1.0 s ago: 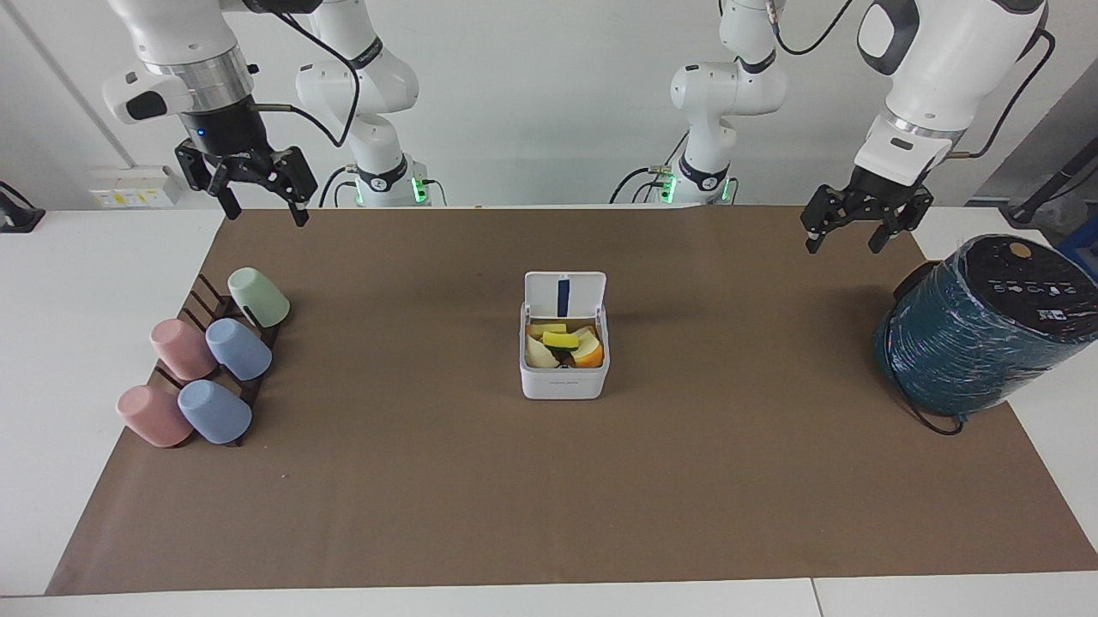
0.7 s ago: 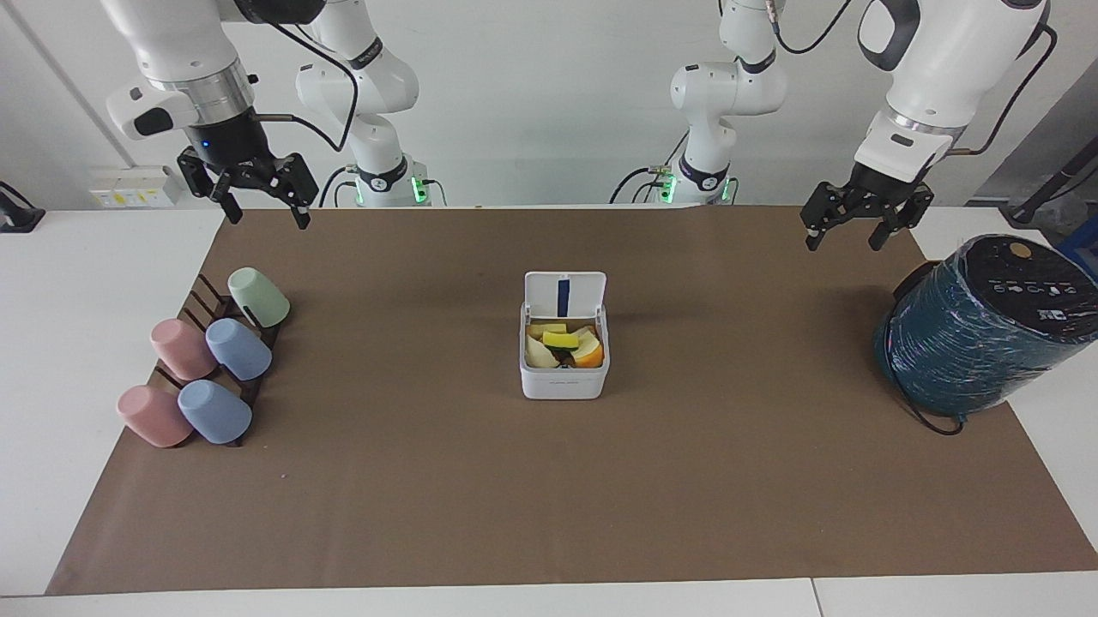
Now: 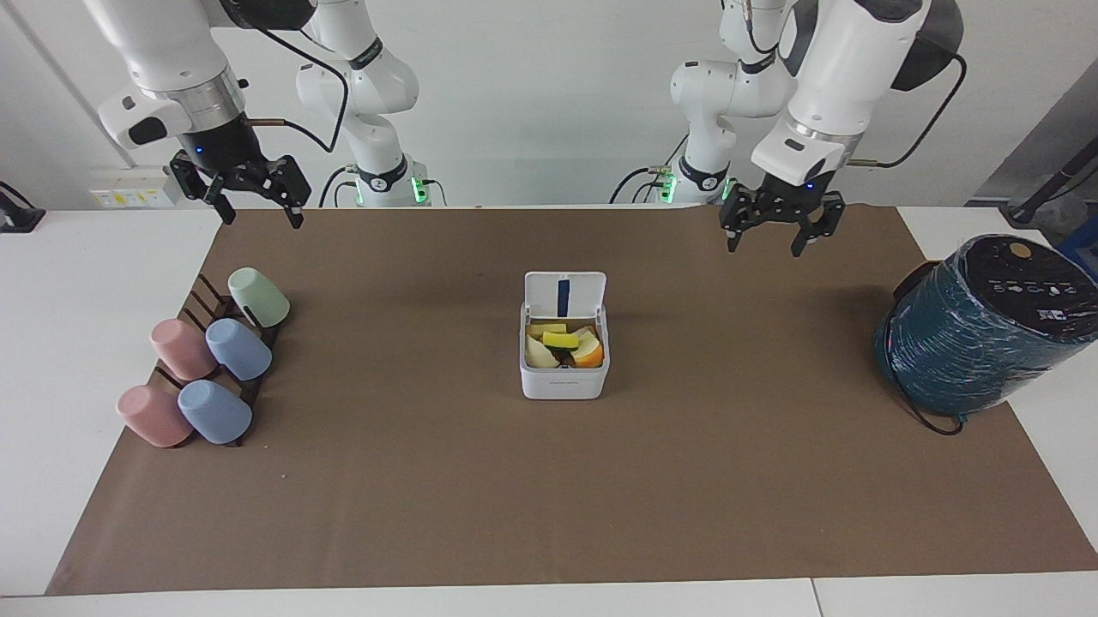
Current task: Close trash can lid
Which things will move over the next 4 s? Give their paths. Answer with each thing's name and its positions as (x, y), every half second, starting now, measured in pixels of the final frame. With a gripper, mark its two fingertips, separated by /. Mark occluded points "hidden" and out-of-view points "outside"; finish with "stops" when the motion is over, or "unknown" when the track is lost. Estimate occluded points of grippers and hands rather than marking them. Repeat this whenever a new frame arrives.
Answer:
white trash can lid: (564, 295) (564, 295) (564, 295) (564, 312) (564, 330) stops
robot's left gripper: (735, 248)/(795, 252) (638, 244)/(674, 248) (598, 255)/(598, 255) (569, 300)/(569, 300) (565, 353)/(566, 353) (565, 353)/(566, 354) (623, 314)/(649, 313) (729, 304)/(782, 302) (838, 254)/(897, 253)

